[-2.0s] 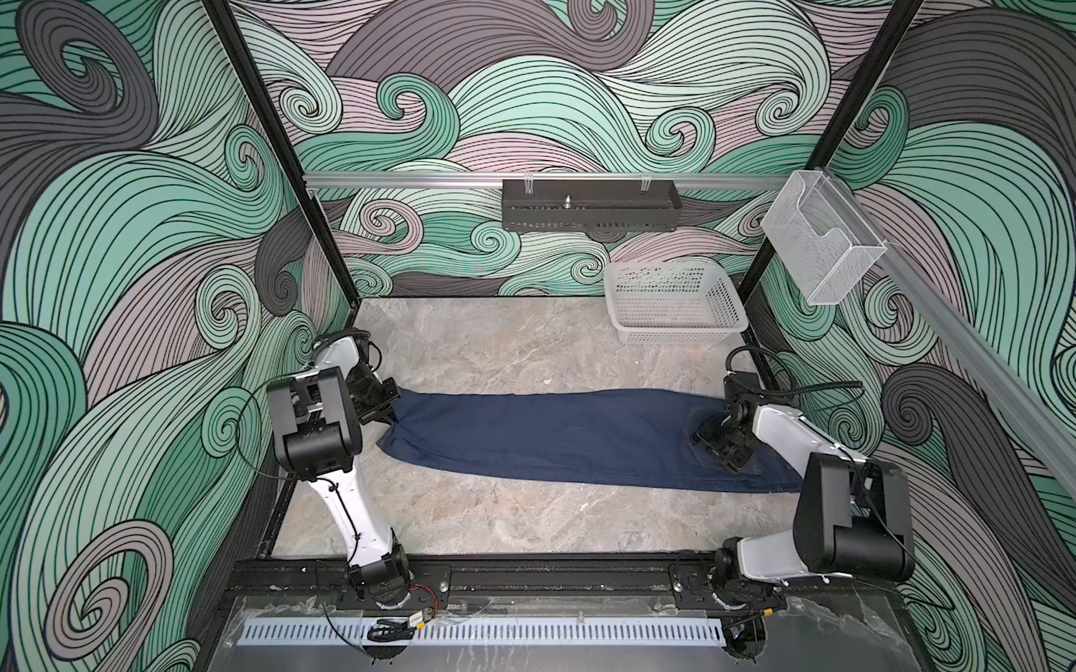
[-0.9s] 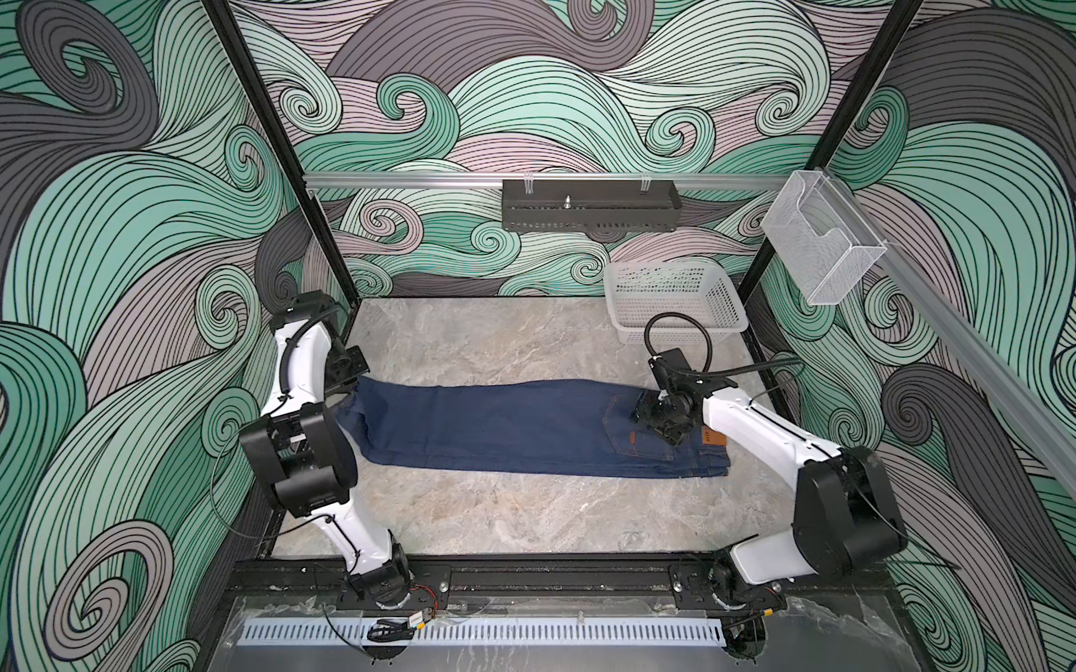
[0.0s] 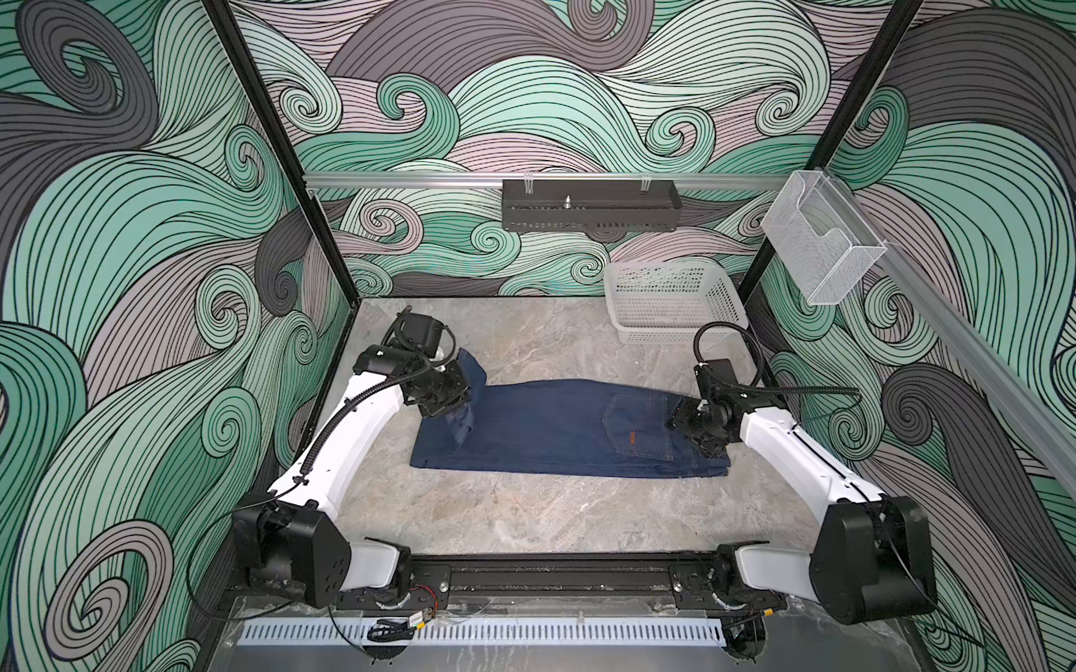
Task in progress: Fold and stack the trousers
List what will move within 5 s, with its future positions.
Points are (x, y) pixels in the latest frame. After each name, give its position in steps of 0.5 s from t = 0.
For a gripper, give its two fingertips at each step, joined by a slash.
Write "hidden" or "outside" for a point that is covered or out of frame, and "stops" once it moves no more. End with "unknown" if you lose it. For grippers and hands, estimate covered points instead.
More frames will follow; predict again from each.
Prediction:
dark blue jeans: (567, 427) (571, 428) (573, 428) (573, 428) (573, 428) (573, 428) (573, 428) (573, 428) (570, 428) (549, 428) (515, 428)
robot's left gripper: (469, 399)/(469, 398) (502, 402)/(503, 401) (520, 411)/(521, 411) (530, 423)/(541, 417) (492, 360)/(518, 349) (420, 426)/(448, 415) (427, 441)/(449, 431) (434, 446)/(446, 441) (439, 441)/(439, 441) (413, 434)/(413, 434) (380, 424)/(380, 424)
robot's right gripper: (668, 426)/(695, 444) (669, 428)/(695, 446) (670, 431)/(697, 450) (672, 433)/(698, 452) (641, 423)/(668, 437) (613, 423)/(641, 434) (622, 431)/(651, 442) (631, 432)/(659, 445) (642, 424)/(669, 439) (667, 416)/(692, 435) (667, 430)/(692, 449)

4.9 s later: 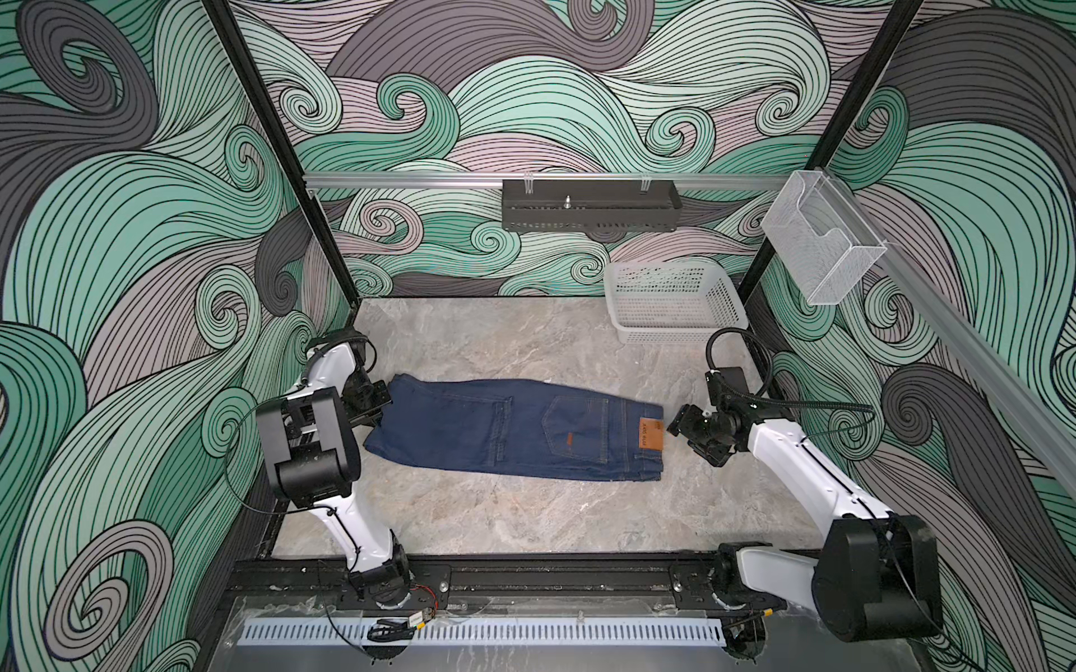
dark blue jeans: (514, 428) (516, 428) (521, 428) (531, 427) (547, 429) (554, 432) (559, 432) stops
robot's left gripper: (379, 426)/(380, 426) (391, 419)/(391, 419) (407, 414)/(408, 413) (435, 407)/(435, 407) (496, 403)/(496, 402) (567, 412)/(567, 412) (597, 433)/(597, 433) (620, 424)/(621, 424) (619, 437)/(626, 438) (597, 398)/(625, 401) (491, 407)/(519, 402)
robot's right gripper: (669, 429)/(694, 448) (660, 438)/(685, 458) (656, 441)/(679, 460) (646, 439)/(666, 456) (637, 444)/(642, 448) (628, 444)/(634, 448) (627, 443)/(633, 448) (627, 444)/(633, 448) (626, 442)/(635, 449) (649, 404)/(670, 415) (605, 419)/(629, 430)

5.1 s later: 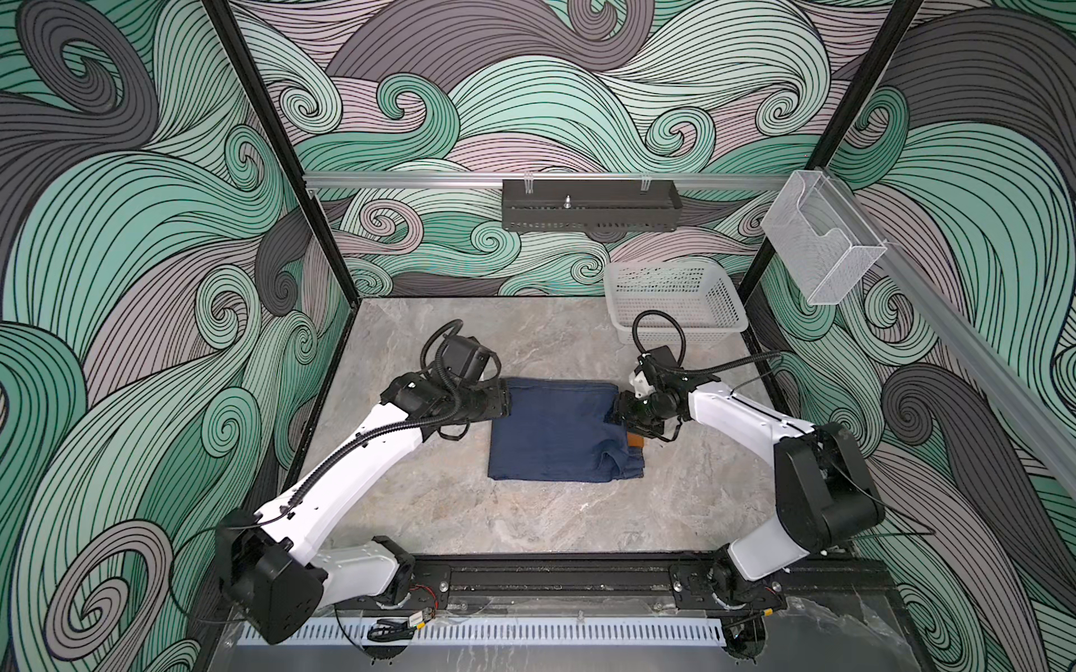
dark blue jeans: (563, 432) (570, 422) (579, 426) (589, 430) (591, 431) (593, 431) (593, 431) (574, 427) (532, 417) (530, 417) (508, 384)
robot's left gripper: (484, 405)/(512, 400) (465, 408)/(494, 402) (465, 413)/(493, 407) (486, 420)/(512, 415) (498, 425)/(522, 418) (519, 428)/(541, 422) (526, 440)/(549, 433) (497, 424)/(520, 416) (465, 424)/(492, 417) (499, 444)/(531, 444) (469, 413)/(499, 411)
robot's right gripper: (605, 420)/(626, 429) (610, 396)/(611, 397) (644, 422)/(647, 424) (647, 421)/(657, 424) (655, 473)/(660, 476) (647, 411)/(658, 416) (650, 437)/(674, 448) (619, 438)/(635, 445) (578, 411)/(605, 421) (623, 410)/(662, 422) (633, 407)/(672, 421)

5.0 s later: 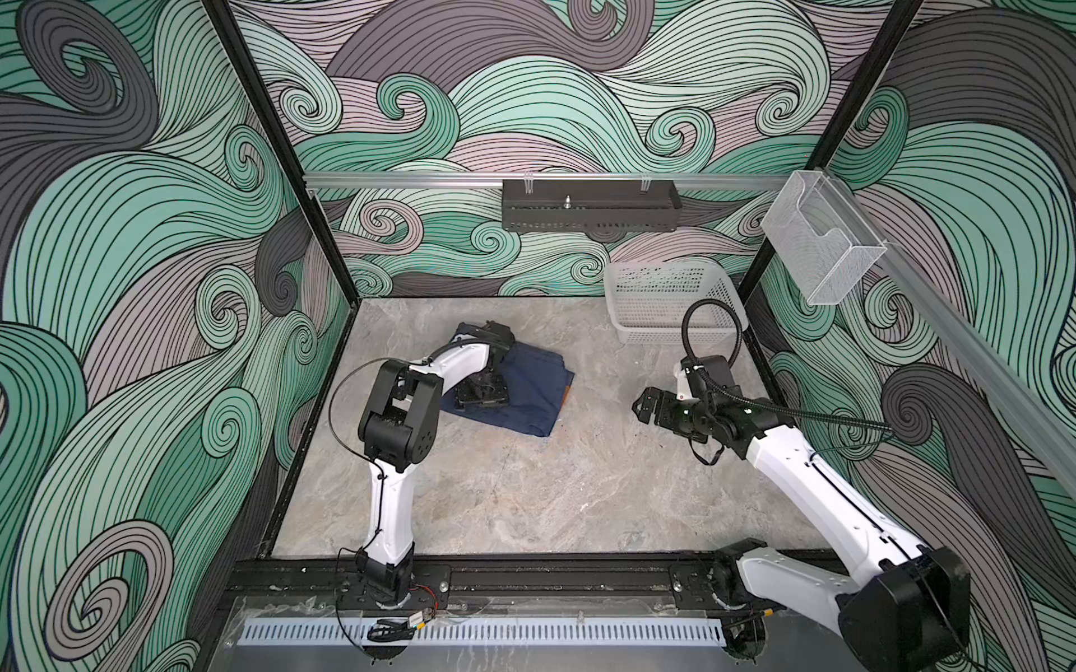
dark blue jeans: (506, 381) (488, 367) (483, 362) (446, 352) (427, 348) (417, 346) stops
robot's left gripper: (464, 411)/(495, 408) (446, 394)/(476, 390) (476, 382)/(505, 382) (454, 371)/(479, 365) (405, 354)/(430, 343) (407, 333)/(434, 319) (368, 380)/(402, 365) (360, 407)/(390, 389) (375, 401)/(404, 390) (380, 399)/(419, 389) (381, 399)/(419, 389)
robot's right gripper: (634, 407)/(672, 421) (636, 404)/(673, 419) (635, 399)/(671, 415) (635, 393)/(670, 409) (632, 394)/(668, 409) (639, 386)/(676, 399) (687, 396)/(733, 405) (685, 399)/(728, 407) (677, 382)/(718, 388) stops

